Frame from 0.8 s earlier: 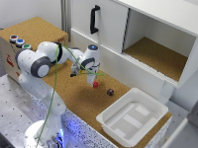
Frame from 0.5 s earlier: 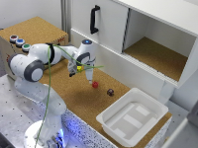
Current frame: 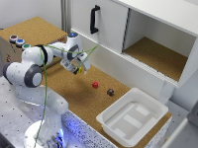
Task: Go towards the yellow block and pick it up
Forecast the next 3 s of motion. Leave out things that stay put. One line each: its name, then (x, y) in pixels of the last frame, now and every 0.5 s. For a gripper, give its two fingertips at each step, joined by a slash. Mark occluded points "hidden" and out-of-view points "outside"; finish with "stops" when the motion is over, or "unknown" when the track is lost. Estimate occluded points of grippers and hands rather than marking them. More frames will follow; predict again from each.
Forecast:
gripper: (85, 69)/(78, 64) (82, 64)/(71, 64) (81, 64)/(70, 65) (79, 65)/(69, 65) (83, 63)/(73, 63) (85, 66)/(75, 65) (84, 67)/(77, 67)

